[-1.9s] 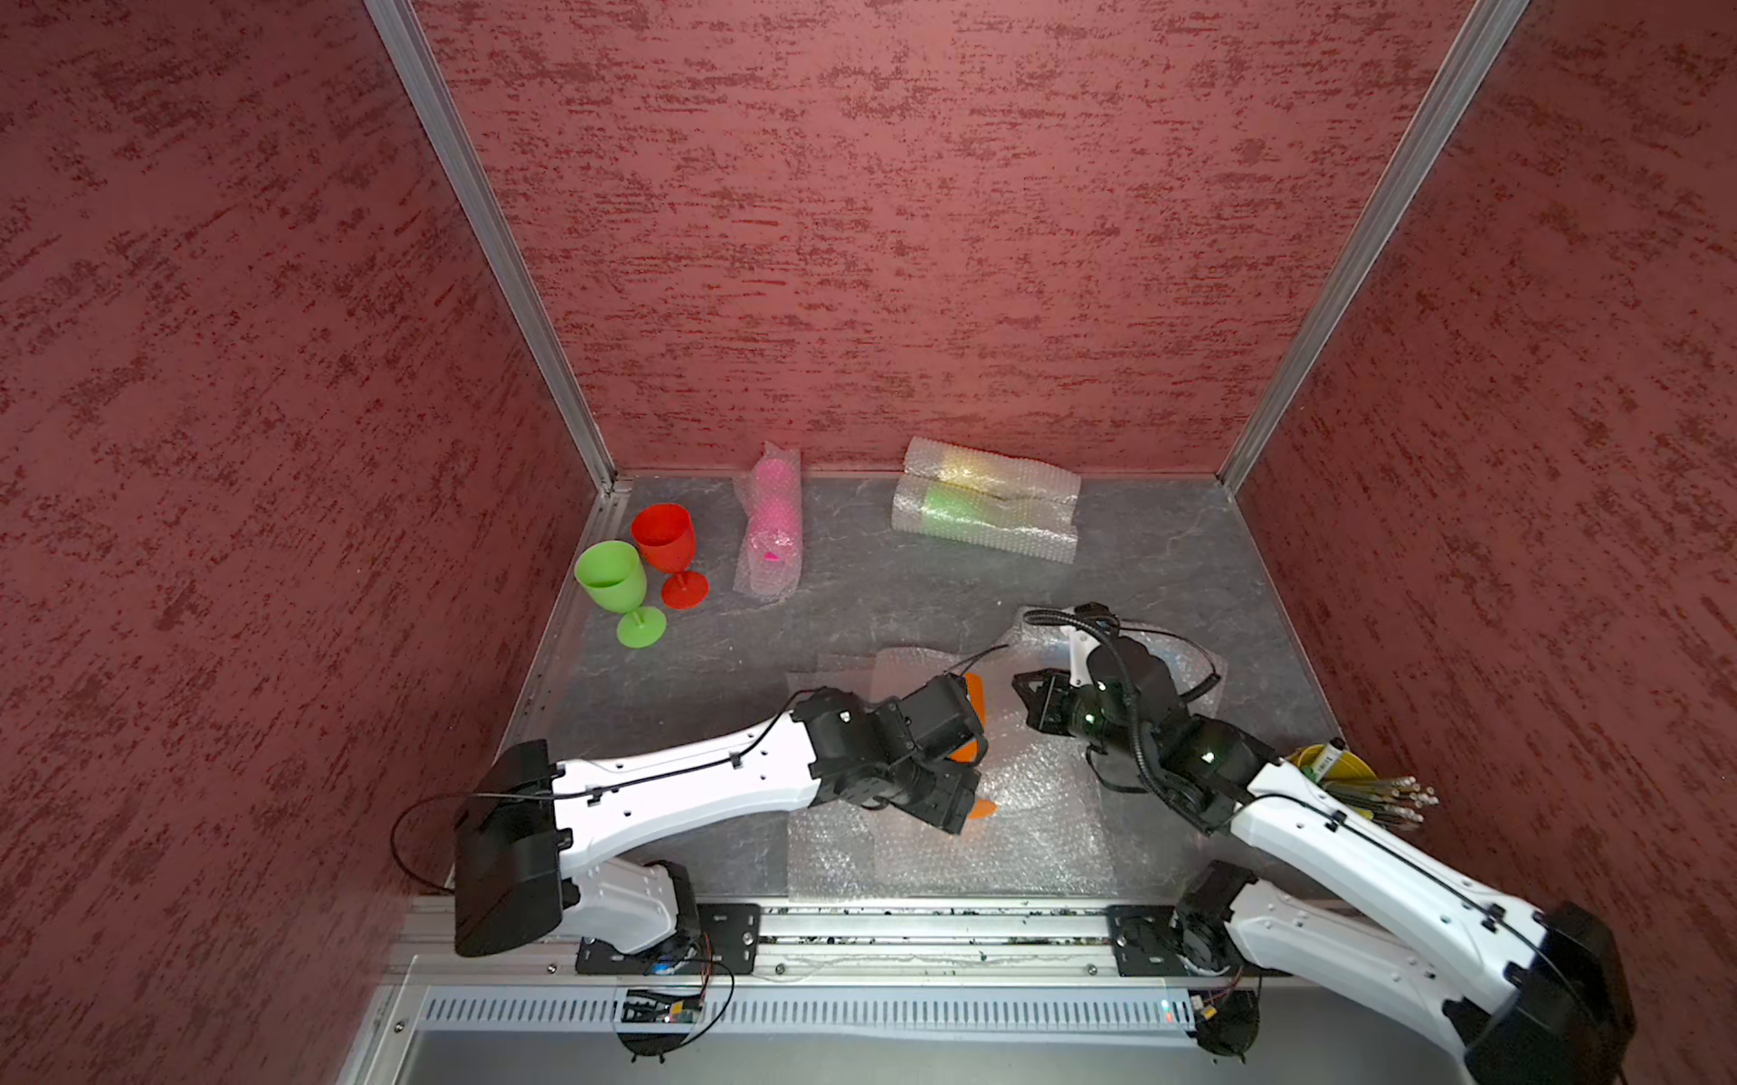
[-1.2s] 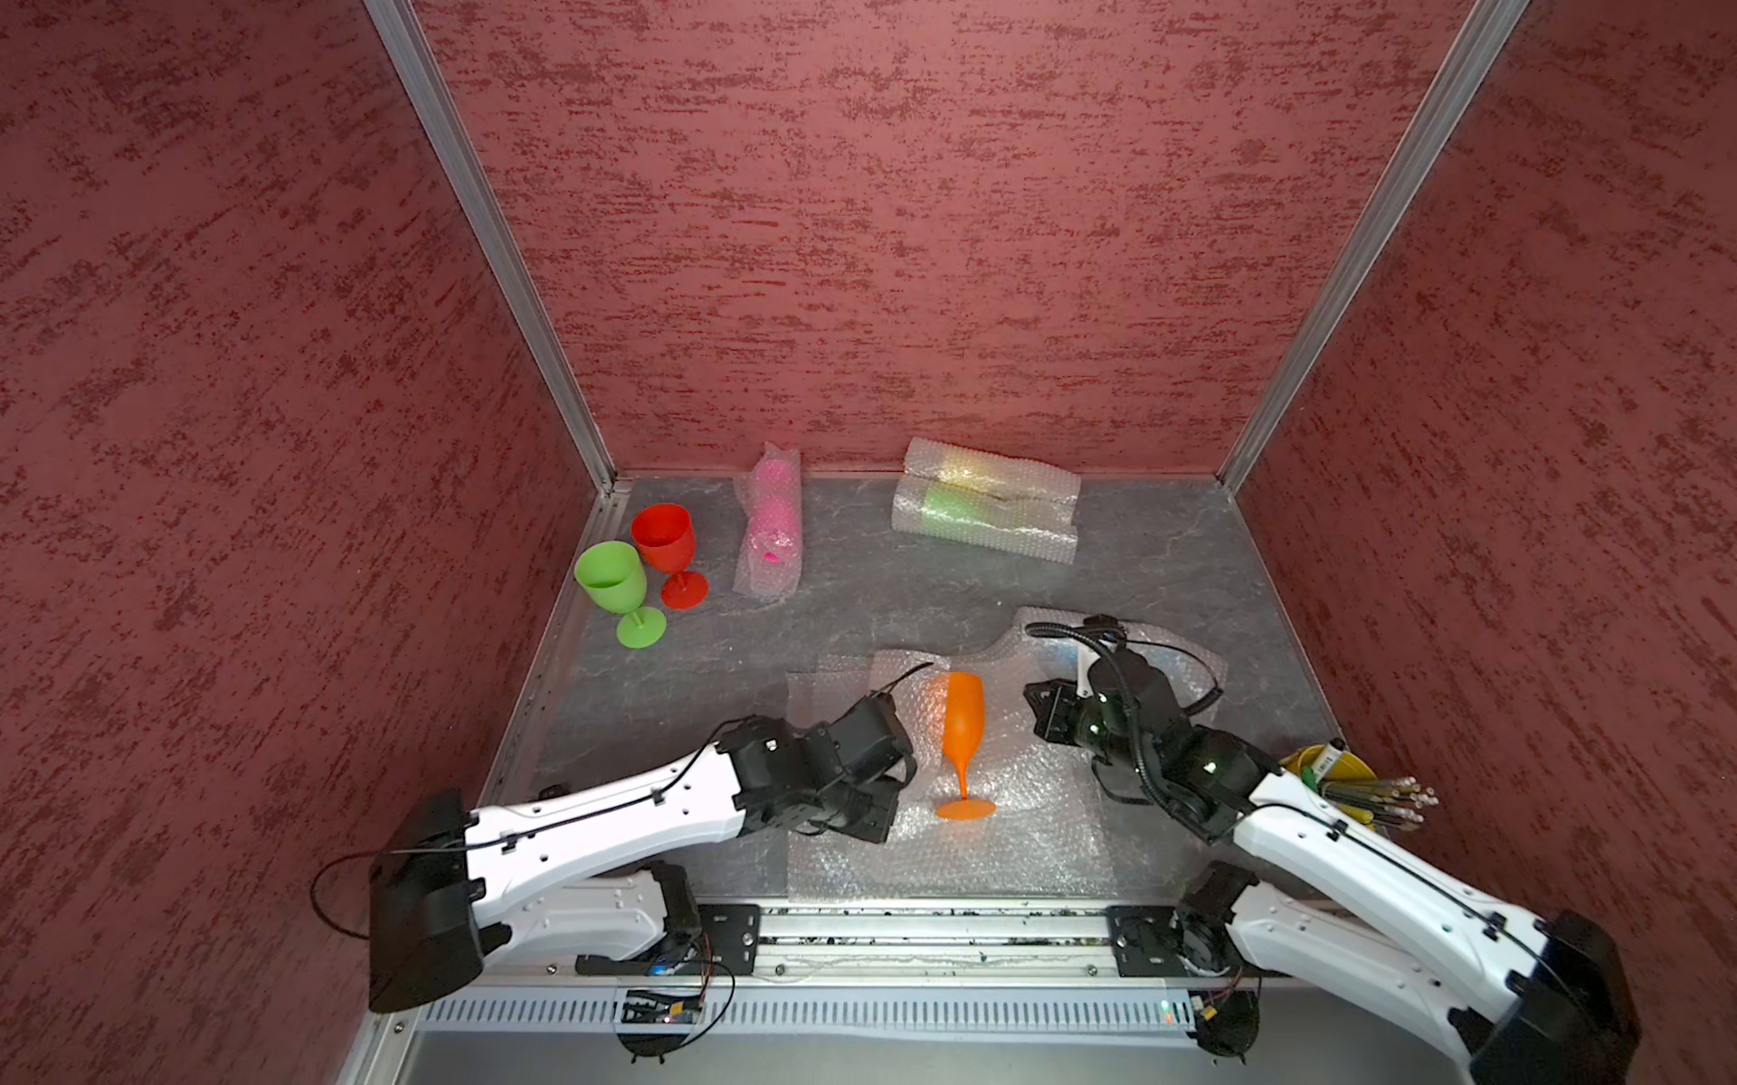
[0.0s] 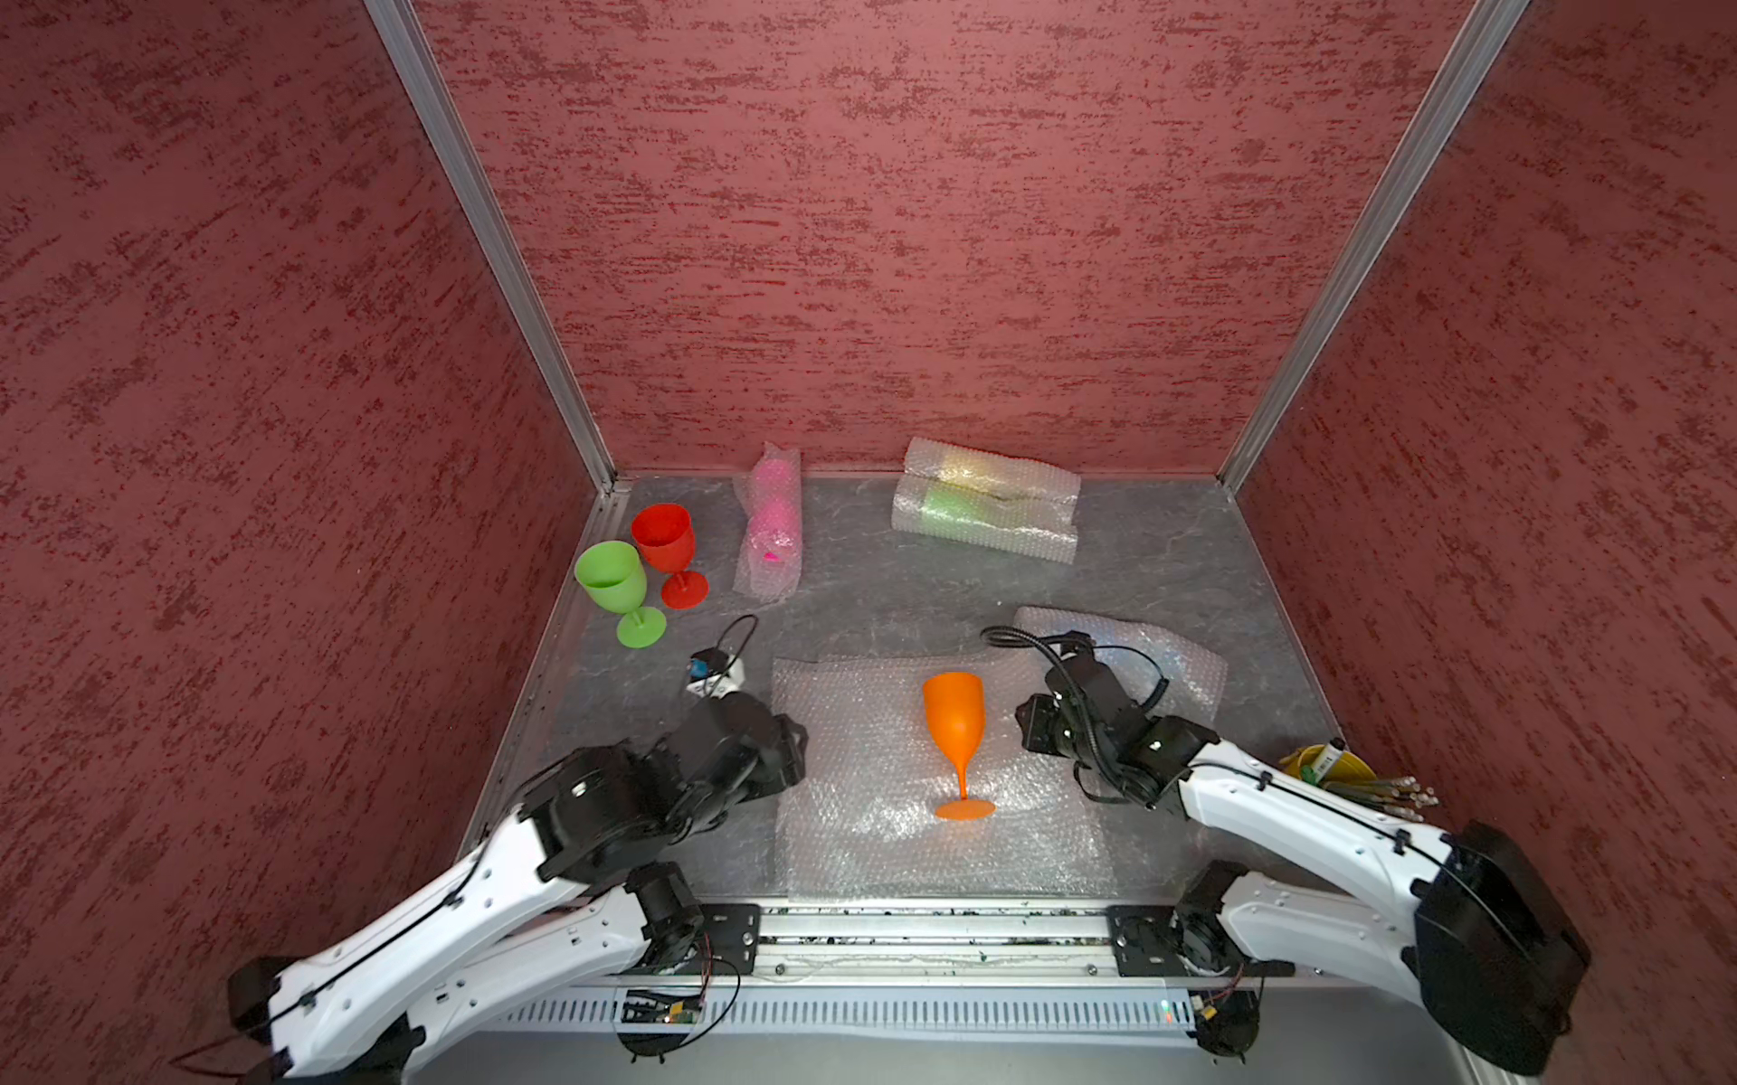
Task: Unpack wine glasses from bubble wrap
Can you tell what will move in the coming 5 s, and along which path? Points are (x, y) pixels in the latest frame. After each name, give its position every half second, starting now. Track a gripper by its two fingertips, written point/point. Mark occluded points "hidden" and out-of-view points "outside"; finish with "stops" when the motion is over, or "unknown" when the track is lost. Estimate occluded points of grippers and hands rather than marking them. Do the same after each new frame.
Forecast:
orange wine glass: (958, 735) (958, 735) (958, 735) (958, 735) (958, 735) (953, 733) (925, 684) (790, 610) (708, 599) (660, 604) (633, 630)
robot's left gripper: (755, 750)/(806, 736) (785, 789)/(830, 766) (766, 729)/(829, 699) (898, 686)/(970, 683) (916, 713)/(984, 709) (924, 707)/(976, 699) (891, 644)/(948, 636) (755, 587)/(804, 584) (671, 585)/(719, 577) (622, 598)/(664, 580) (584, 625)/(626, 601)
robot's right gripper: (1017, 712)/(1031, 714) (1035, 718)/(1052, 722) (1040, 672)/(1074, 683) (1081, 637)/(1118, 651) (1087, 647)/(1123, 660) (1089, 645)/(1123, 657) (1087, 643)/(1120, 655) (1069, 635)/(1102, 644) (1048, 624)/(1081, 632) (1038, 622)/(1070, 629) (1034, 621)/(1067, 628)

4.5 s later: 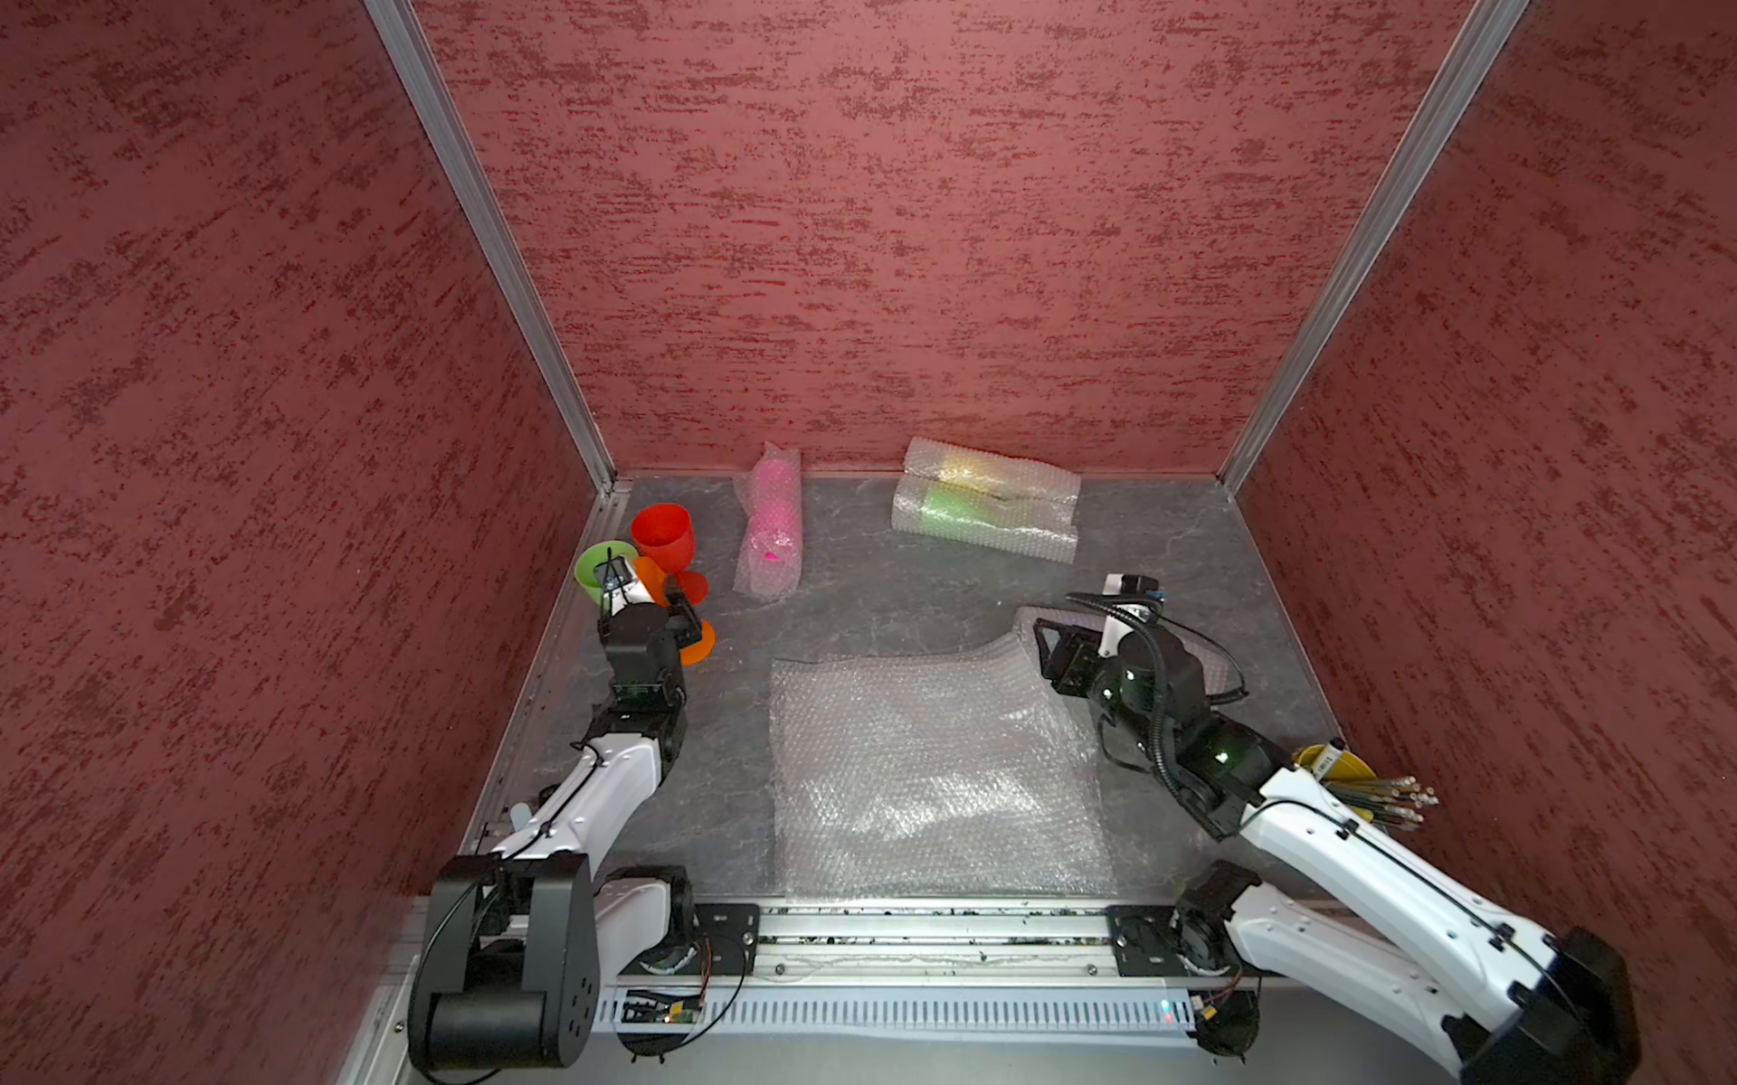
orange wine glass: (662, 602) (634, 628) (621, 645) hidden hidden (611, 654) stops
pink wine glass: (773, 521) (773, 521) (773, 521) (773, 521) (773, 521) (774, 521) (777, 523) (782, 522) (797, 509) (841, 541) (892, 676)
clear bubble wrap sheet: (771, 526) (771, 526) (771, 526) (771, 526) (771, 526) (771, 526) (774, 528) (781, 528) (797, 514) (841, 547) (890, 683)
robot's left gripper: (625, 598)/(667, 581) (585, 623)/(627, 600) (566, 652)/(627, 613) (558, 633)/(623, 587) (574, 559)/(651, 521) (717, 471)/(785, 459) (749, 529)/(801, 509) (756, 534)/(802, 511) (776, 534)/(815, 510) (820, 543)/(864, 510) (871, 727)/(925, 701)
robot's right gripper: (1038, 622)/(1070, 629) (1034, 621)/(1067, 628) (1036, 619)/(1070, 625) (1037, 617)/(1072, 623) (1040, 614)/(1076, 621) (1032, 614)/(1068, 620) (1012, 608)/(1048, 615) (1003, 614)/(1038, 621) (1010, 604)/(1045, 612) (1009, 615)/(1044, 623) (1002, 638)/(1034, 646)

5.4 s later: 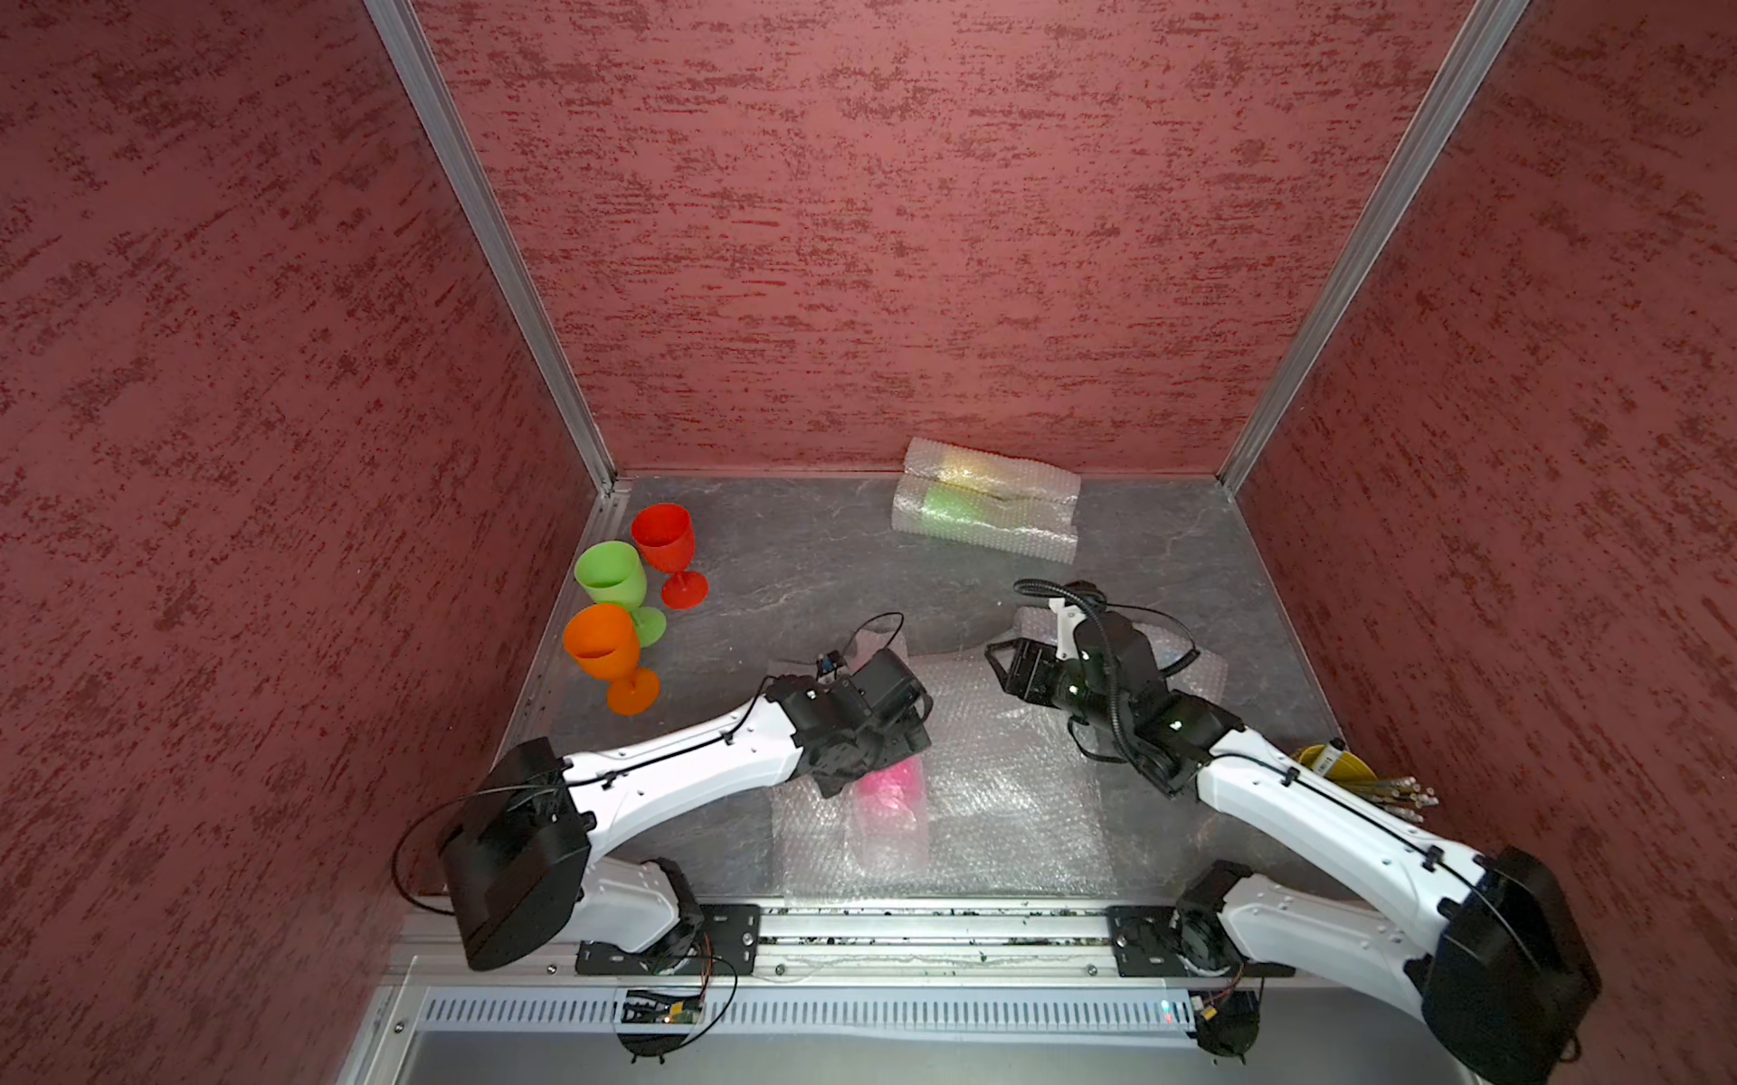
pink wine glass: (885, 749) (898, 735) (904, 738) (910, 741) (915, 741) (915, 741) (915, 740) (917, 738) (912, 721) (908, 718) (898, 713)
robot's left gripper: (851, 767)/(915, 735) (851, 726)/(917, 699) (776, 742)/(836, 705) (822, 777)/(874, 755) (851, 781)/(885, 773) (860, 780)/(884, 774) (866, 785)/(885, 782) (880, 775)/(881, 775) (884, 753)/(885, 753) stops
robot's right gripper: (986, 650)/(1019, 658) (966, 664)/(1003, 671) (883, 720)/(931, 715) (909, 724)/(939, 721) (914, 723)/(938, 721) (914, 724)/(939, 722) (915, 724)/(939, 722) (914, 722)/(952, 718) (911, 752)/(946, 744) (905, 766)/(954, 753) (892, 745)/(931, 735)

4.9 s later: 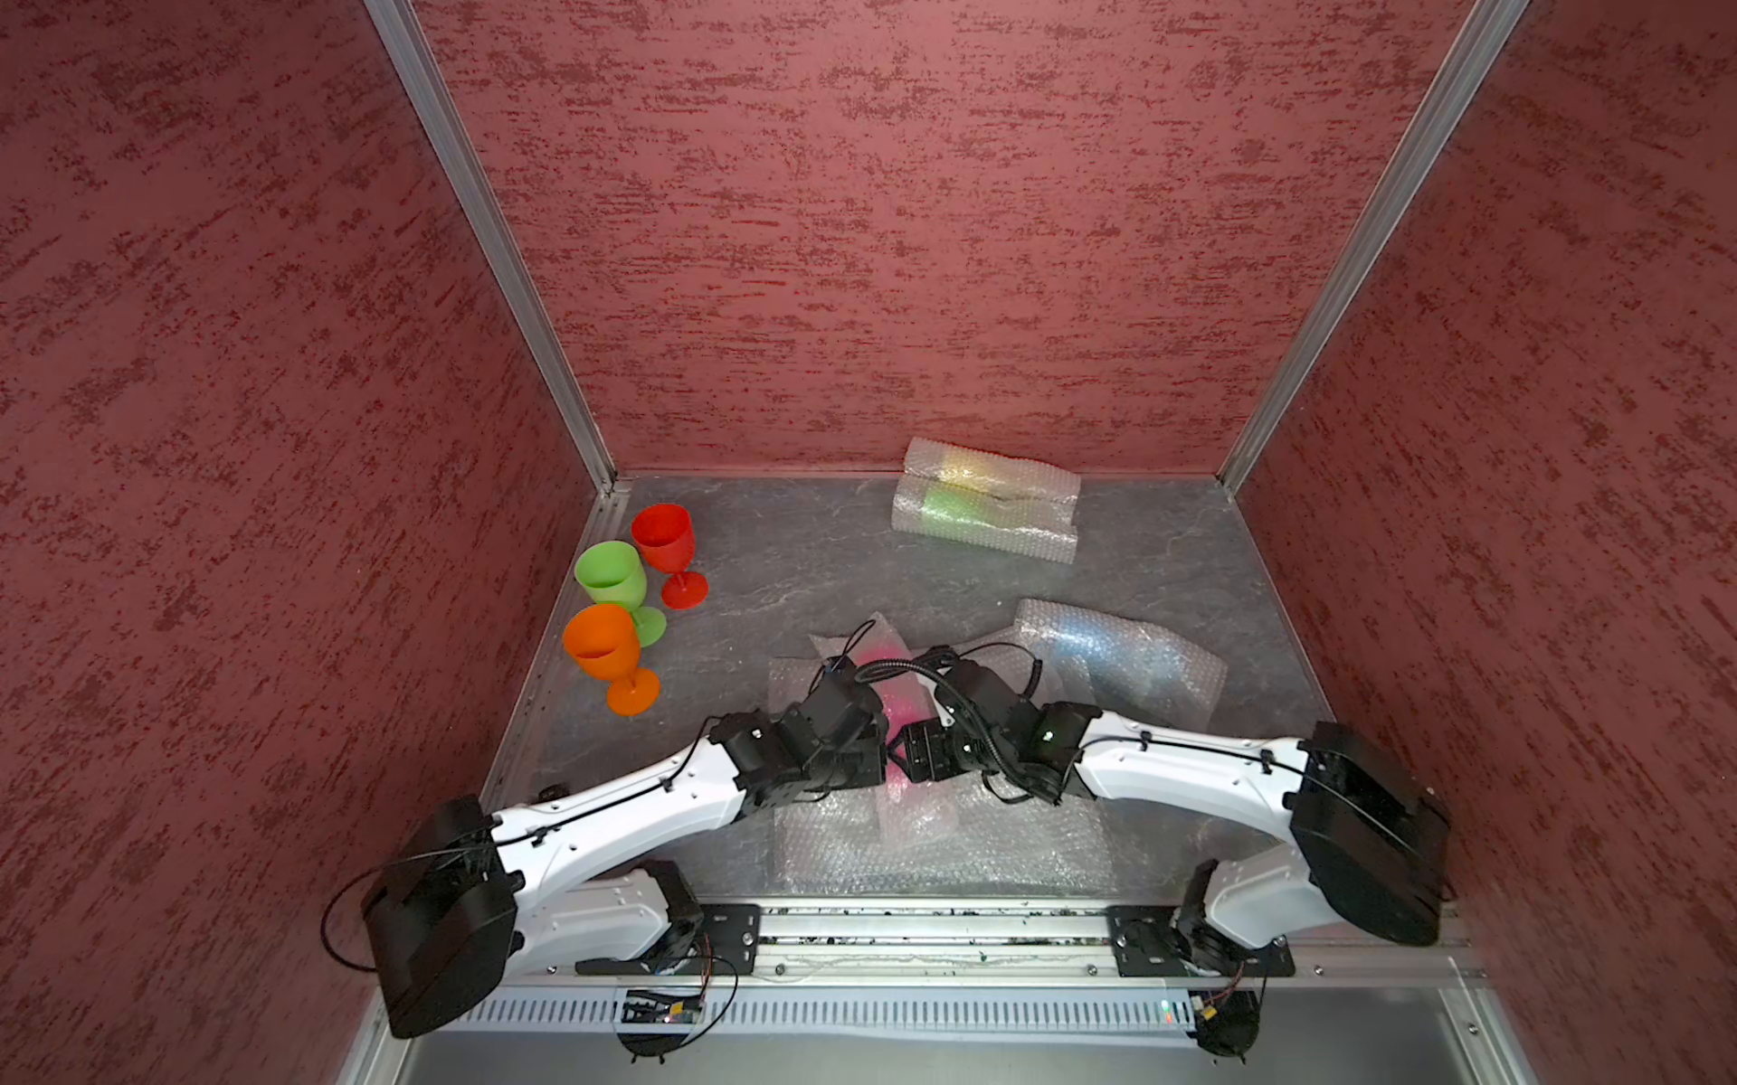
pink wine glass: (898, 713) (894, 709) (900, 706) (924, 712) (941, 718) (949, 716) (957, 714) (966, 719) stops
robot's left gripper: (879, 758)/(880, 758) (850, 755)/(851, 755) (839, 757)/(840, 757) (840, 742)/(841, 741) (799, 779)/(800, 778) (789, 770)/(790, 770) (775, 775)/(776, 775) (744, 794)/(777, 779) (735, 793)/(787, 771) (738, 729)/(803, 716) (907, 755)/(922, 830)
robot's right gripper: (891, 749)/(933, 738) (902, 732)/(934, 727) (913, 727)/(950, 722) (912, 708)/(963, 700) (918, 722)/(974, 710) (924, 713)/(971, 705) (933, 725)/(978, 722) (966, 707)/(1021, 707) (1013, 711)/(1038, 713) (1012, 677)/(1061, 681) (1047, 605)/(1097, 615)

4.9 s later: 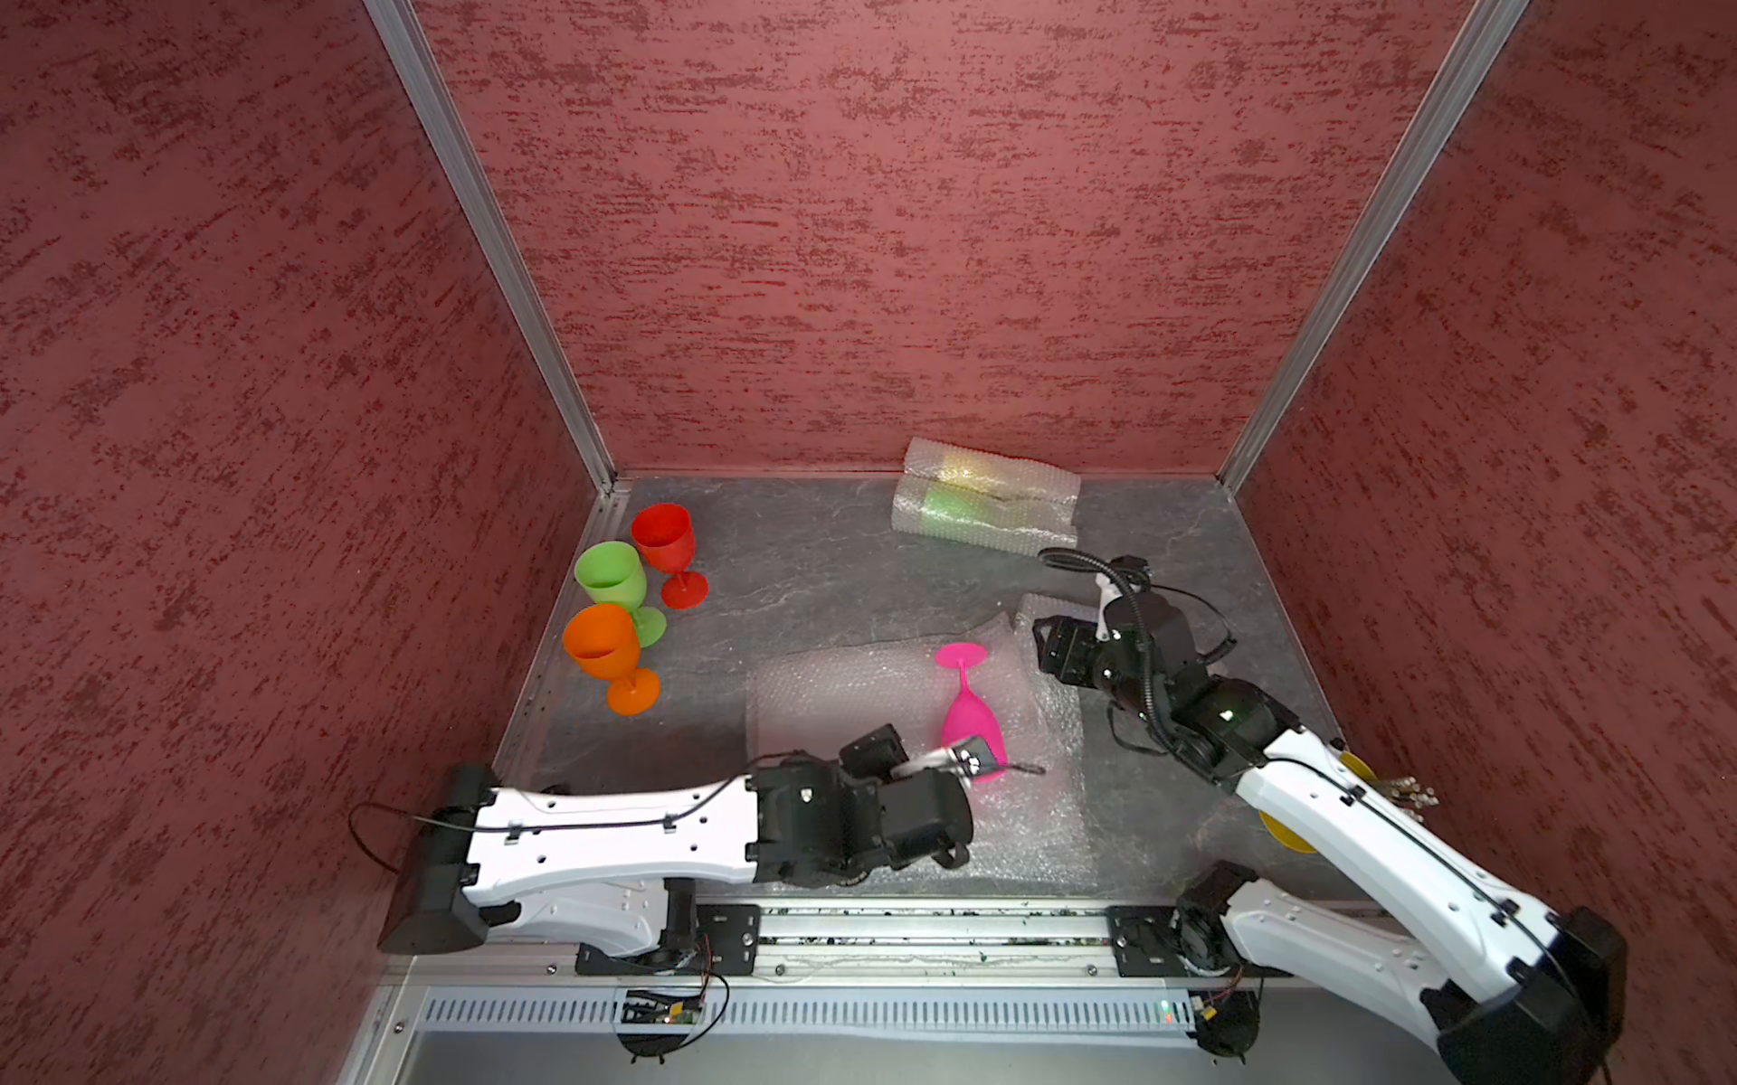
pink wine glass: (972, 722) (972, 722) (972, 722) (972, 722) (968, 712) (959, 683) (918, 616) (844, 534) (768, 529) (755, 515) (756, 518)
robot's left gripper: (897, 739)/(931, 806) (953, 723)/(956, 804) (999, 755)/(999, 828) (974, 727)/(979, 762) (971, 727)/(972, 735) (960, 696)/(961, 699) (913, 619)/(914, 621) (804, 538)/(805, 537) (736, 539)/(737, 538) (725, 520)/(726, 519) (731, 526)/(732, 524)
robot's right gripper: (1037, 624)/(1086, 632) (1053, 615)/(1102, 620) (1064, 625)/(1116, 628) (1067, 628)/(1117, 631) (1064, 628)/(1113, 633) (1061, 628)/(1111, 633) (1062, 628)/(1111, 633) (1052, 631)/(1097, 639) (1032, 642)/(1072, 654) (1019, 642)/(1058, 655) (1019, 642)/(1058, 656)

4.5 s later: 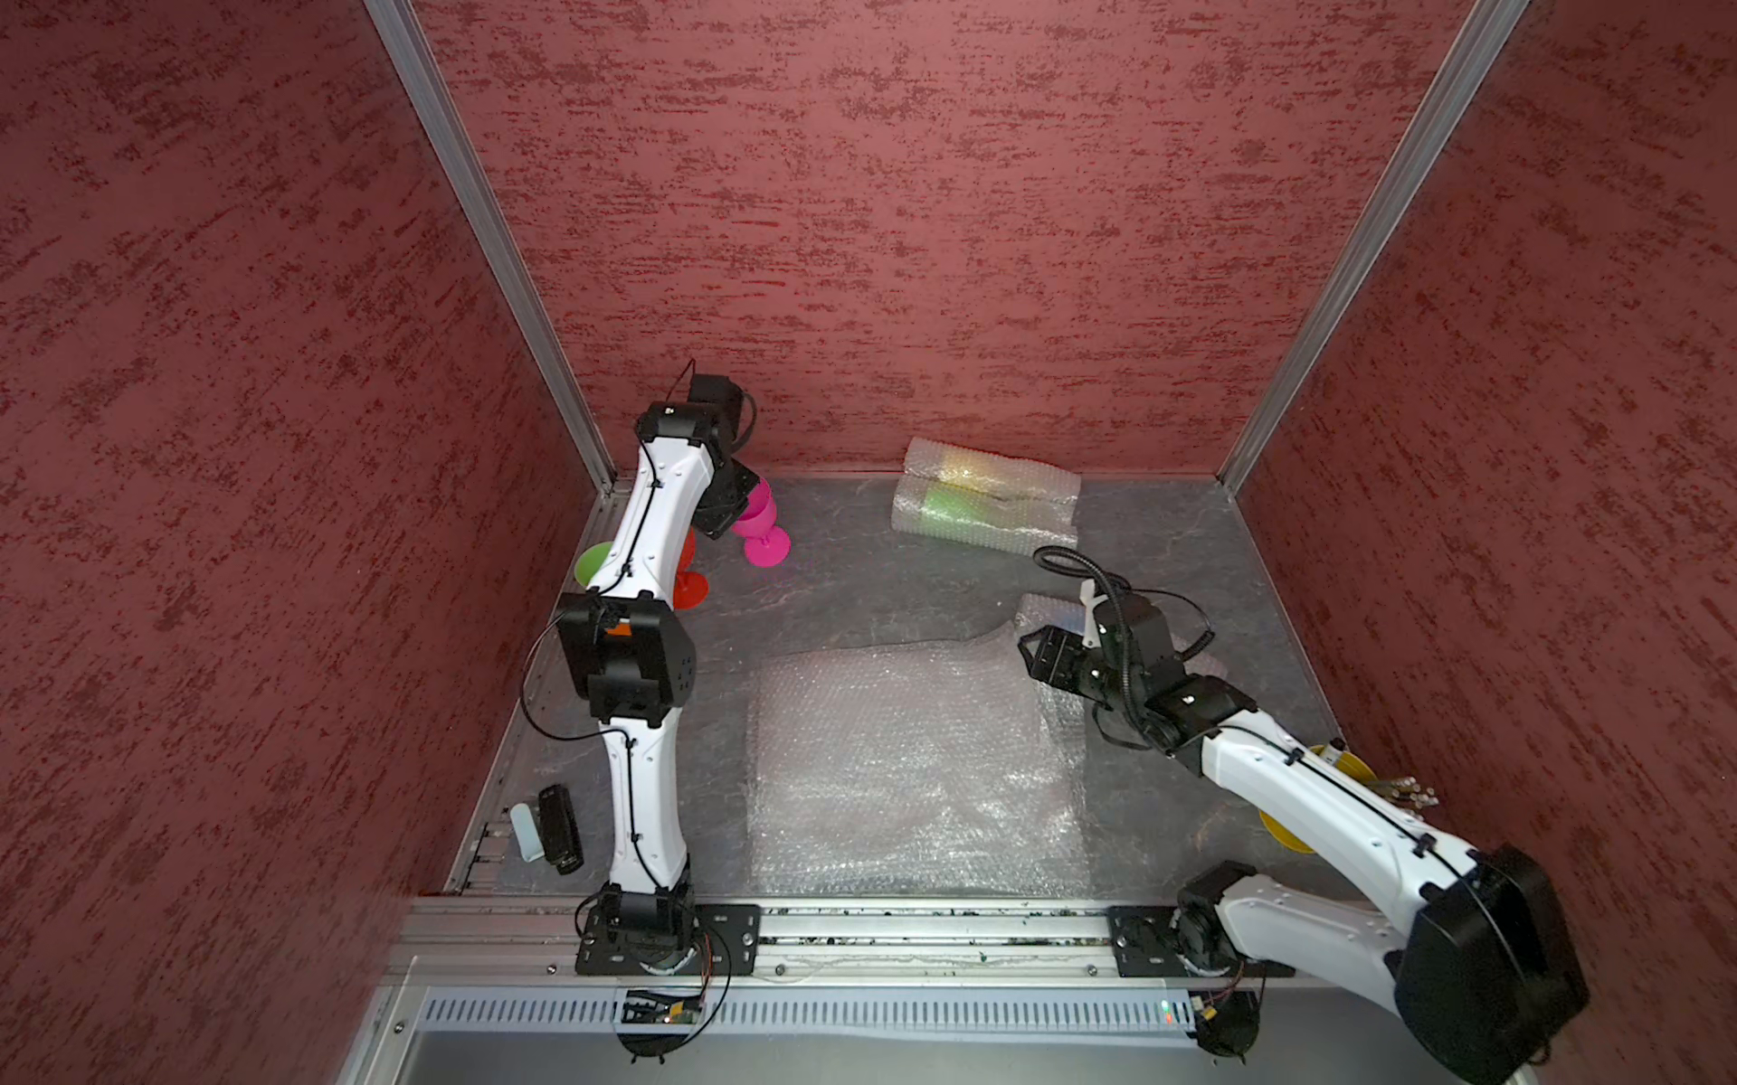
robot's left gripper: (725, 520)/(726, 519) (731, 526)/(732, 524) (729, 531)/(743, 512) (723, 524)/(745, 492) (713, 522)/(760, 479) (775, 642)/(832, 625) (825, 601)/(879, 589) (832, 660)/(879, 650) (843, 661)/(895, 664) (832, 654)/(884, 655) (829, 653)/(882, 652)
robot's right gripper: (1019, 642)/(1058, 655) (1019, 642)/(1058, 656) (1019, 642)/(1059, 656) (1022, 637)/(1065, 651) (1033, 583)/(1086, 588) (1049, 584)/(1105, 560) (1050, 615)/(1098, 577) (1058, 656)/(1095, 606) (1082, 633)/(1121, 595) (1074, 594)/(1119, 574) (1082, 598)/(1131, 592)

